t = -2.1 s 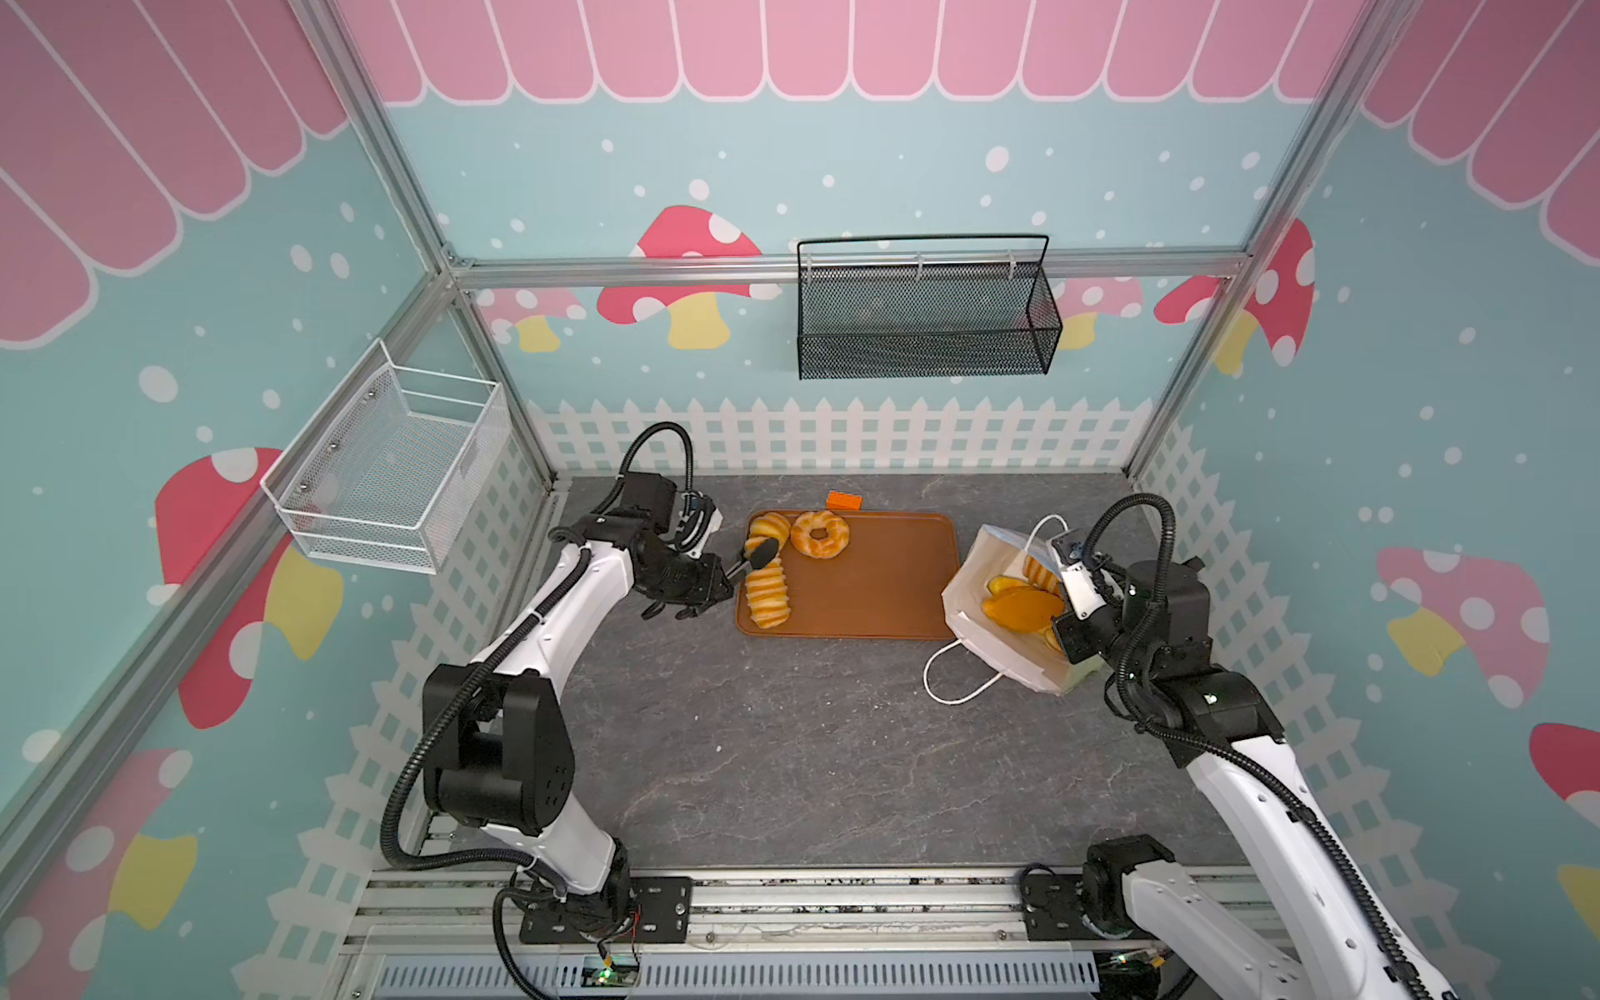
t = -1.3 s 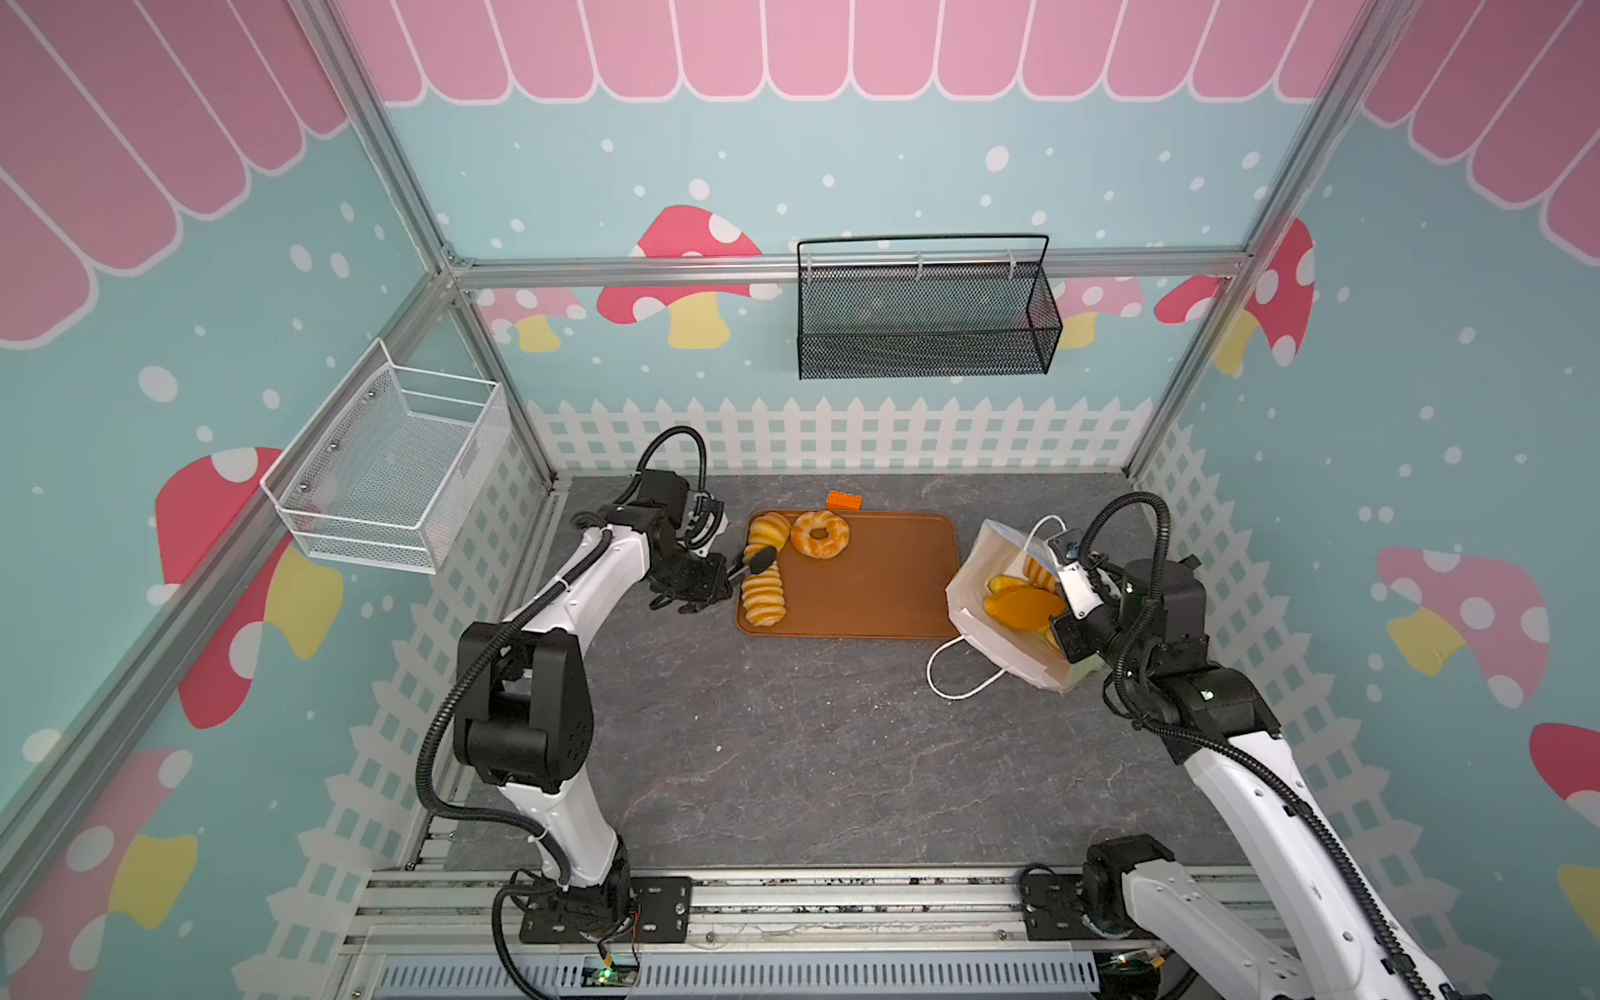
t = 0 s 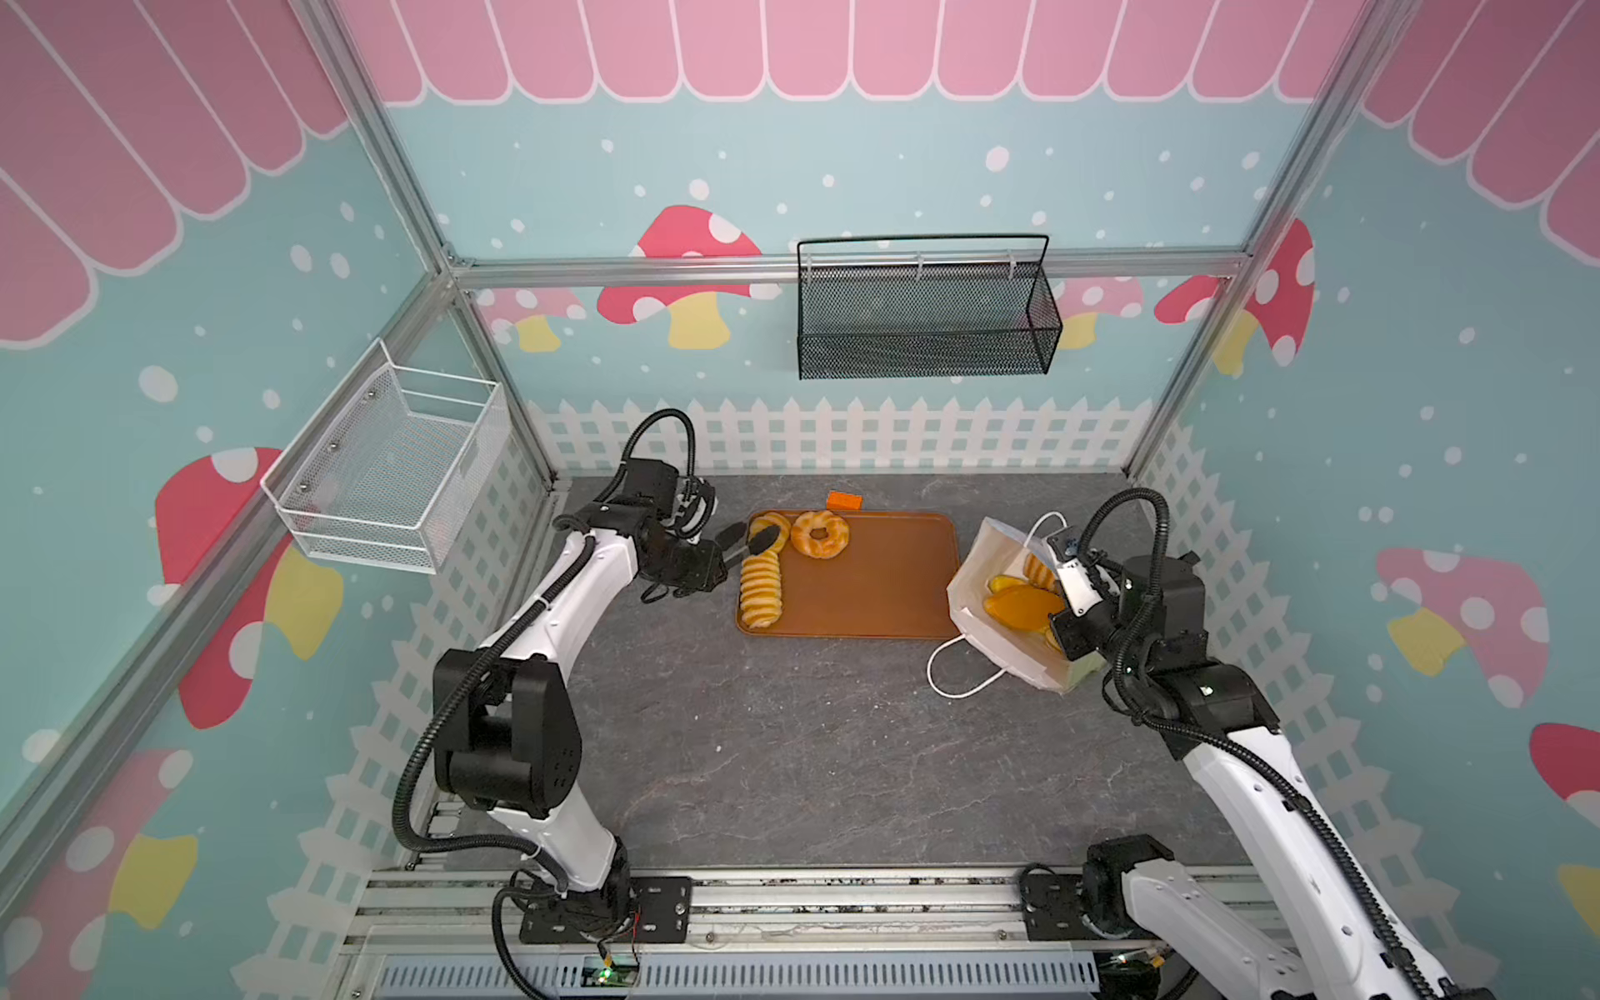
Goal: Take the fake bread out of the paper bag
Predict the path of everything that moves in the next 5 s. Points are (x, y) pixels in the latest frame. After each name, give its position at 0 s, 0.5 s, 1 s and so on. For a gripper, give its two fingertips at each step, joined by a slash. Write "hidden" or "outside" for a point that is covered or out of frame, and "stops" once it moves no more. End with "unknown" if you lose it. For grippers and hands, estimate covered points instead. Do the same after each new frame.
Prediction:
robot's left gripper: (699, 571)/(723, 575) (746, 556)/(769, 567) (868, 615)/(885, 642) (904, 633)/(916, 660) (921, 613)/(935, 637) (922, 635)/(936, 654) (930, 649)/(941, 663) (915, 628)/(935, 649) (925, 638)/(946, 657) (934, 646)/(945, 655) (918, 638)/(930, 648)

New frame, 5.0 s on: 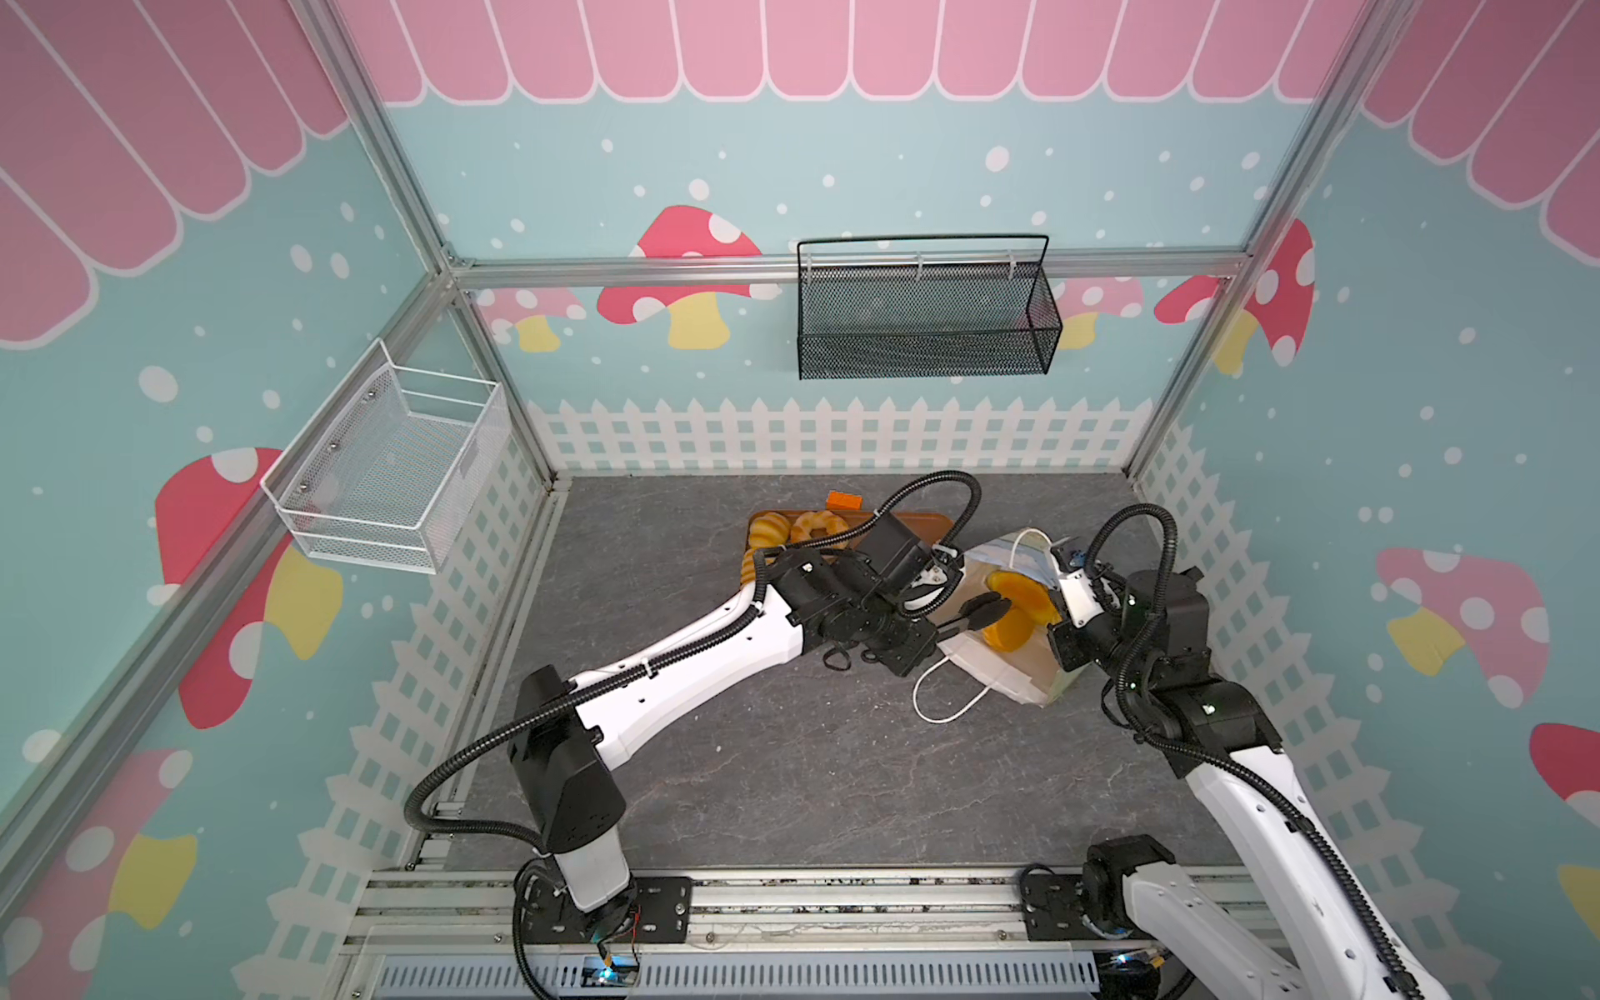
flat oval orange bread: (1008, 623) (1014, 623) (1028, 625) (1032, 627) (1032, 627) (1034, 625) (1034, 621) (1031, 616) (1030, 613) (1030, 608) (1032, 596)
robot's left gripper: (918, 638)/(930, 648) (918, 649)/(935, 664) (923, 642)/(944, 657) (934, 632)/(959, 643) (951, 652)/(978, 660) (978, 658)/(1006, 664) (996, 662)/(1007, 664) (971, 631)/(982, 633) (959, 640)/(970, 644) (958, 643)/(969, 647) (952, 627)/(963, 632)

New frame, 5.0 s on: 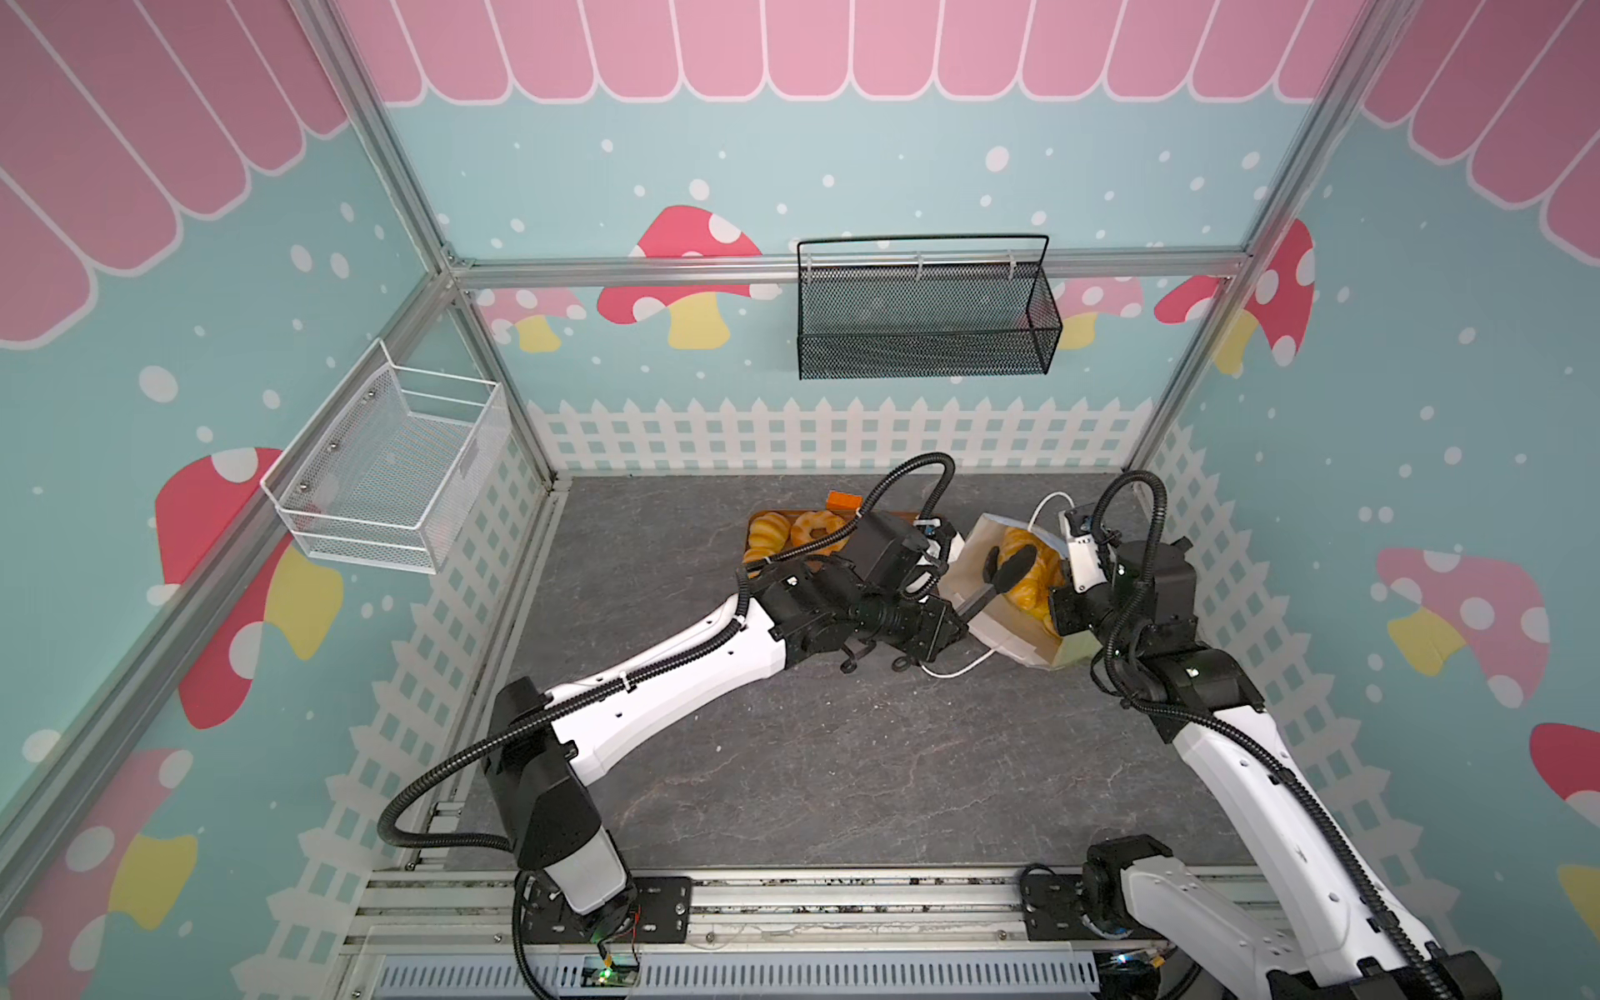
golden croissant: (1023, 565) (998, 550) (935, 509) (832, 536) (832, 558) (830, 580) hidden hidden hidden hidden hidden
robot's left gripper: (951, 626)/(962, 631) (921, 623)/(932, 629) (864, 583)/(875, 588) (793, 600)/(804, 602) (797, 612)/(808, 614) (796, 623)/(807, 626) (797, 625)/(808, 628) (797, 635)/(808, 638) (792, 637)/(803, 641) (790, 634)/(804, 640) (791, 625)/(815, 635)

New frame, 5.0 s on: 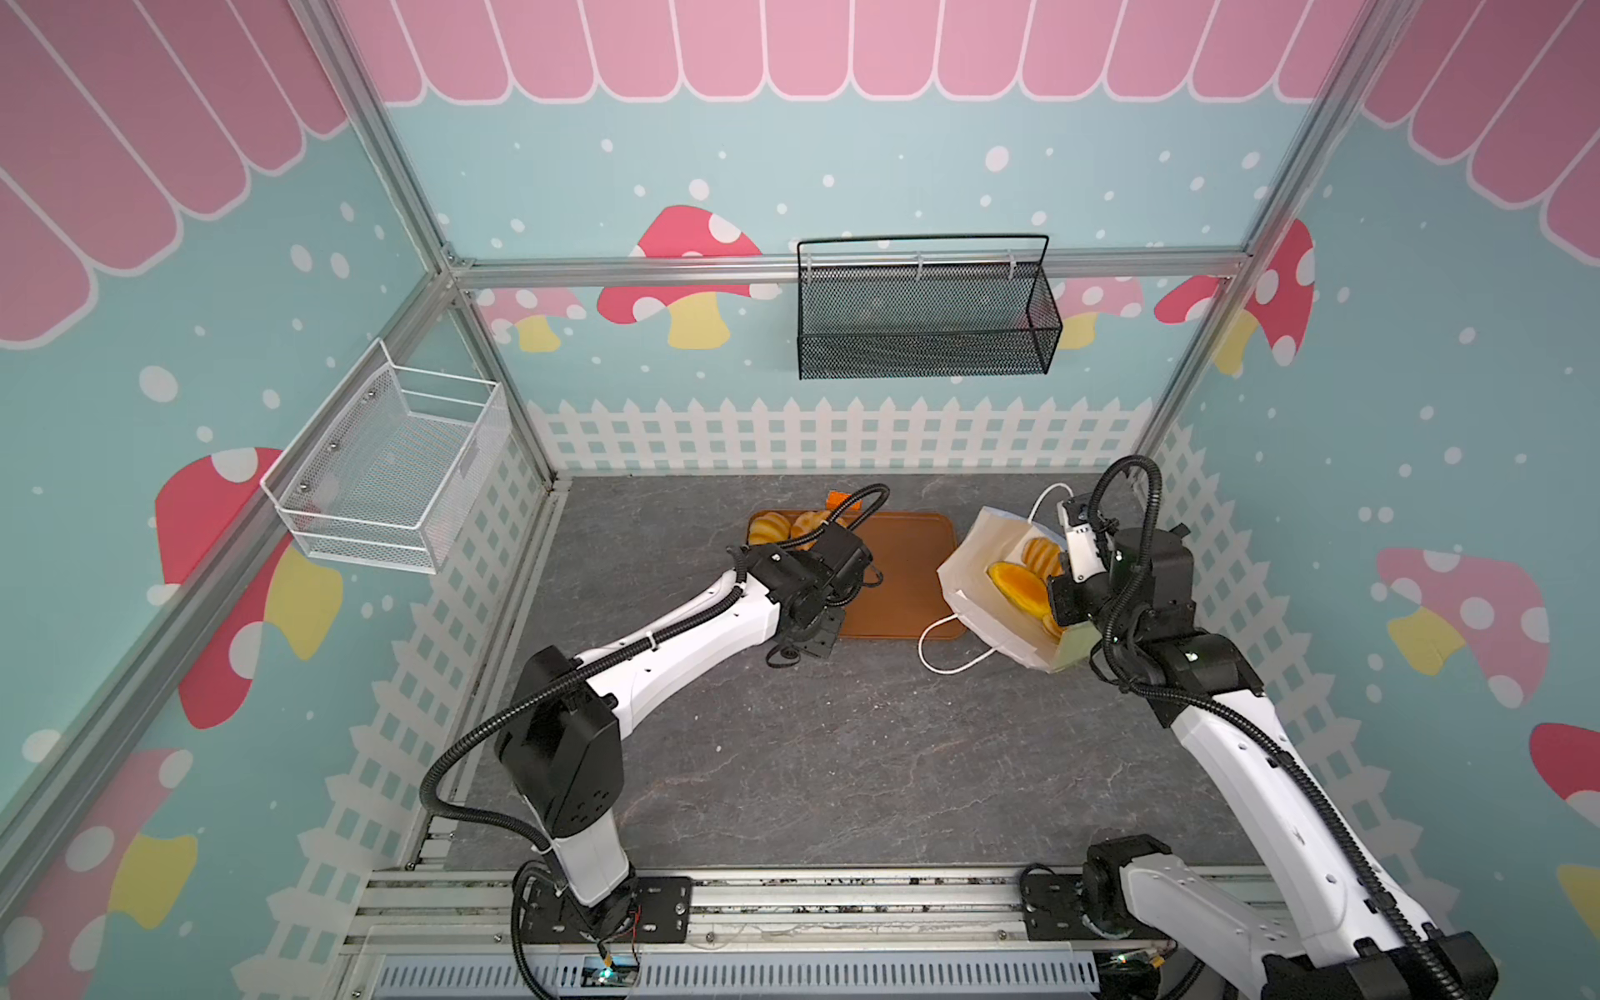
white paper bag: (1017, 590) (1015, 597) (1012, 612) (1018, 615) (1012, 627) (1012, 632) (1016, 632) stops
striped spiral bread roll: (1043, 560) (1043, 562) (1035, 577) (1030, 579) (1029, 583) stops
robot's left gripper: (791, 625)/(814, 635) (793, 609)/(817, 617) (805, 572)/(828, 582) (907, 641)/(923, 665) (927, 667)/(938, 687) (976, 670)/(989, 694) (950, 650)/(968, 679) (970, 642)/(989, 670) (993, 635)/(1013, 660) (985, 651)/(994, 662) (954, 646)/(963, 657)

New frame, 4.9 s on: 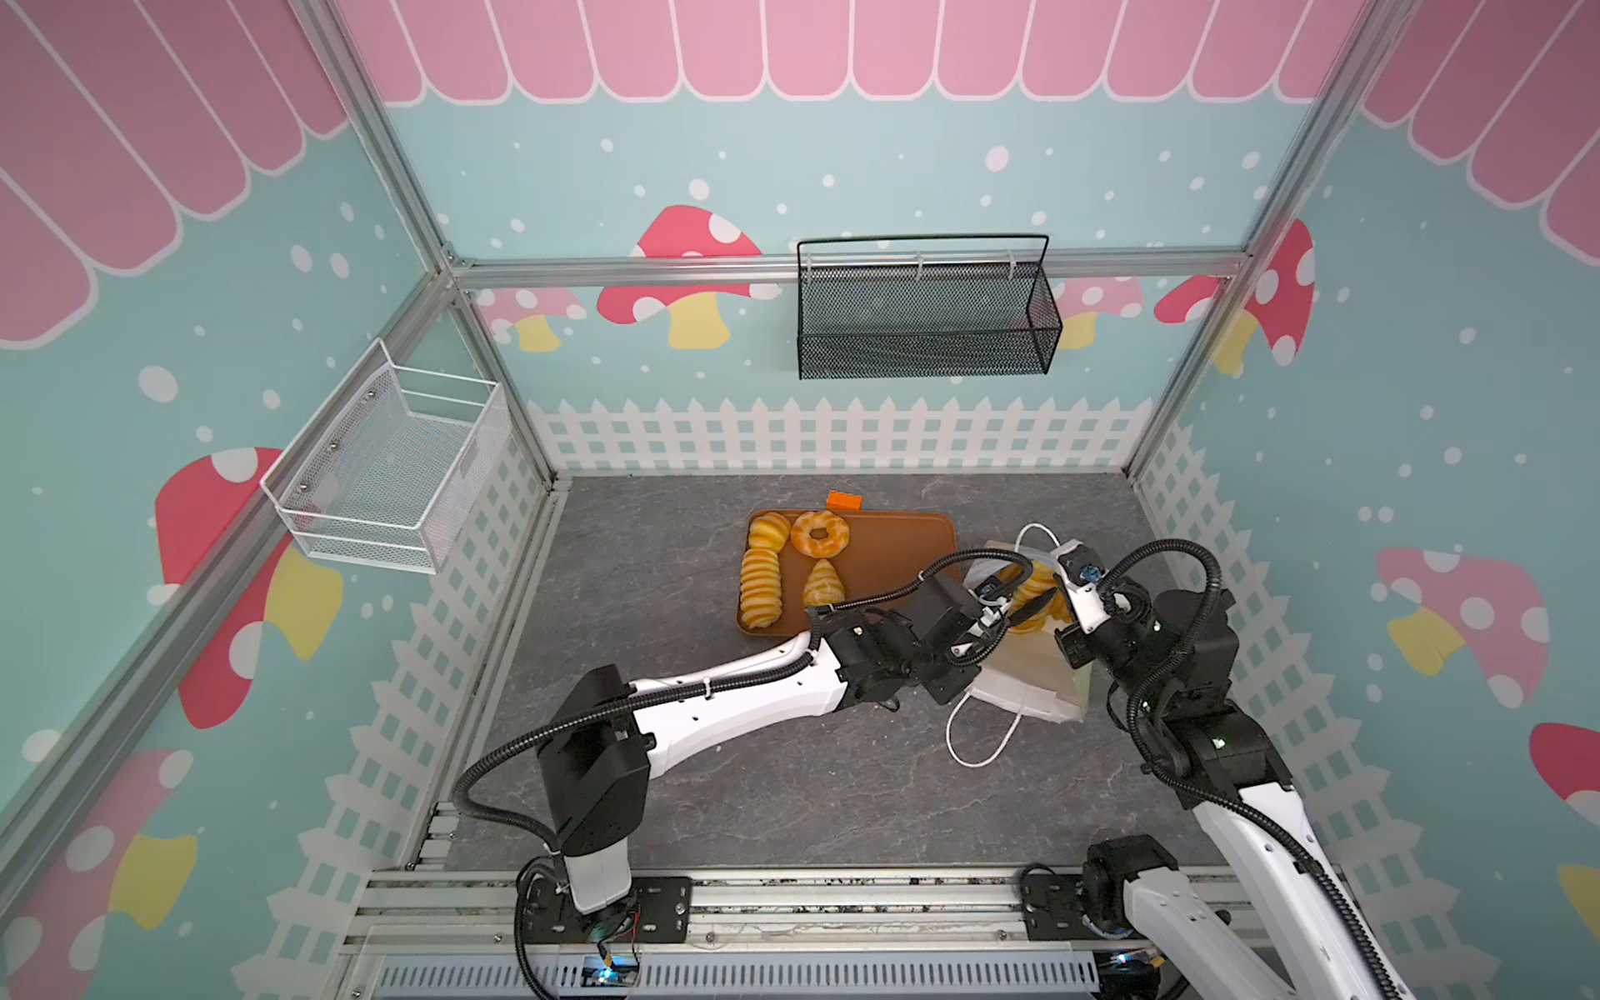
striped spiral bread roll: (1035, 595) (1012, 590) (1008, 565) (957, 495) (837, 462) (837, 530) (884, 543) stops
robot's left gripper: (960, 643)/(970, 654) (934, 646)/(943, 657) (921, 627)/(931, 639) (869, 593)/(880, 604) (786, 569)/(799, 574) (799, 590)/(810, 591) (839, 579)/(848, 578) (836, 571)/(845, 570) (827, 571)/(836, 570) stops
robot's right gripper: (1058, 576)/(1059, 575) (1073, 566)/(1075, 565) (1084, 557)/(1085, 556) (1083, 554)/(1085, 554) (1082, 554)/(1083, 554) (1087, 562)/(1088, 562) stops

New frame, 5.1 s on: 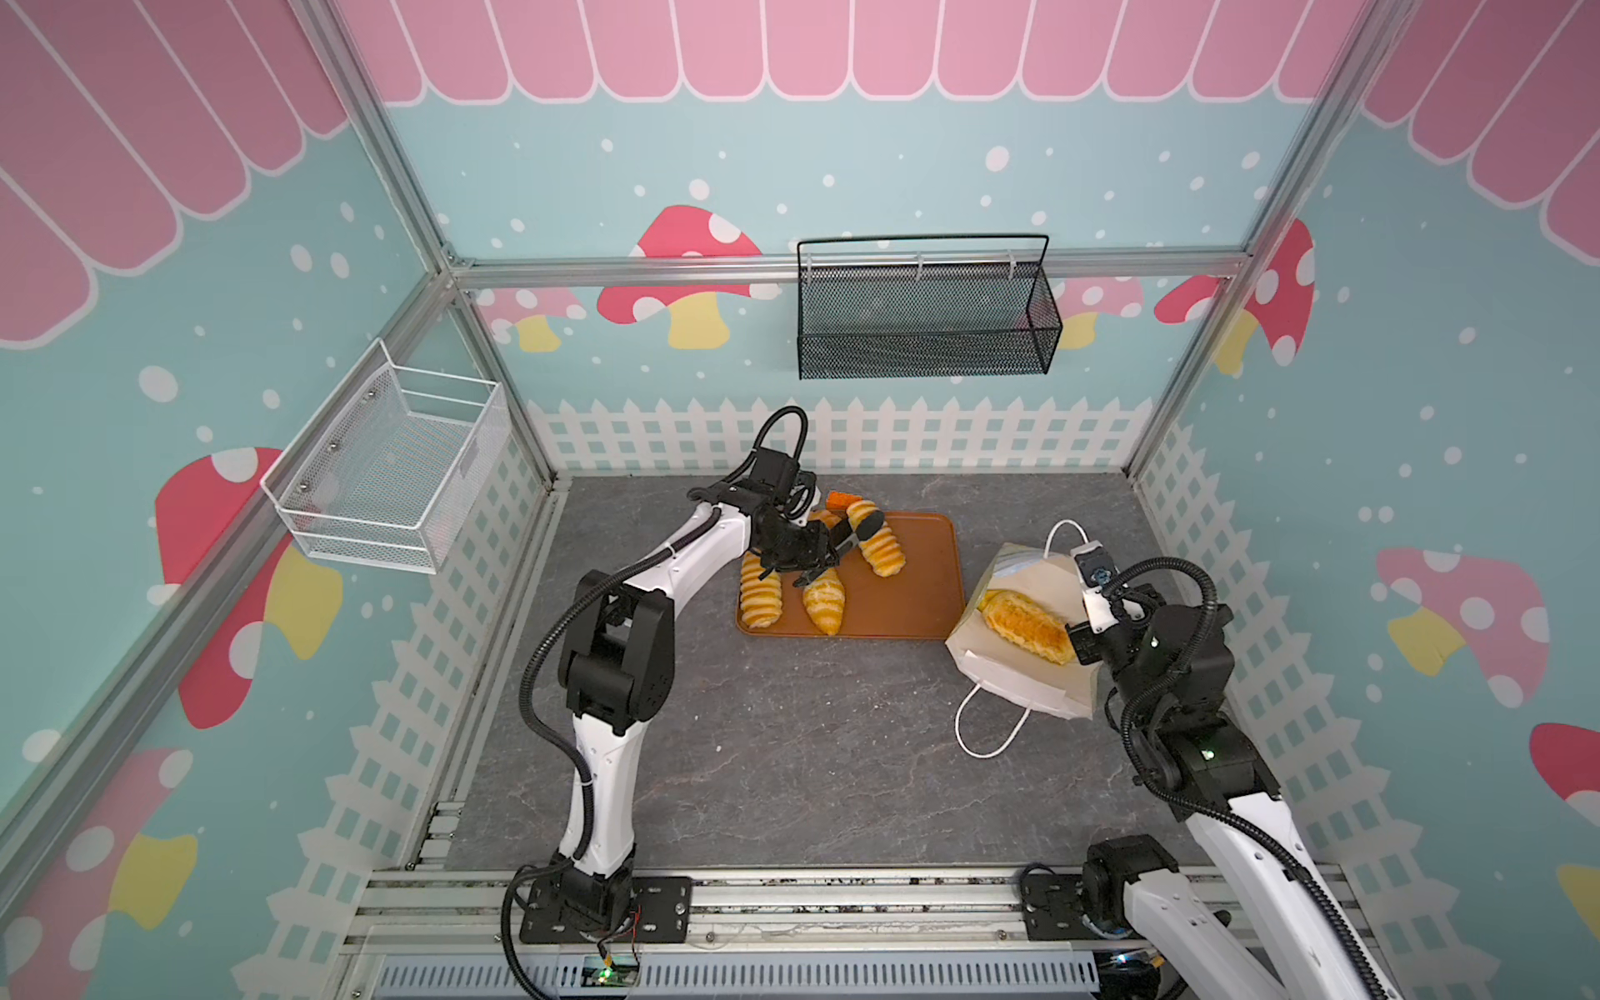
robot's left gripper: (815, 563)/(836, 561) (807, 559)/(830, 559) (807, 558)/(830, 559) (817, 550)/(842, 553) (804, 535)/(827, 540) (825, 527)/(847, 541) (876, 630)/(887, 656) (935, 636)/(943, 660) (948, 621)/(958, 647) (938, 611)/(950, 640) (937, 604)/(948, 632)
robot's right gripper: (1089, 573)/(1090, 572) (1088, 573)/(1089, 573) (1086, 573)/(1087, 572) (1086, 573)/(1088, 572) (1086, 573)/(1087, 572) (1077, 570)/(1079, 569) (1076, 570)/(1077, 569) (1073, 576)/(1075, 575) (1068, 581)/(1069, 580) (1064, 582)/(1066, 581) (1050, 576)/(1052, 575)

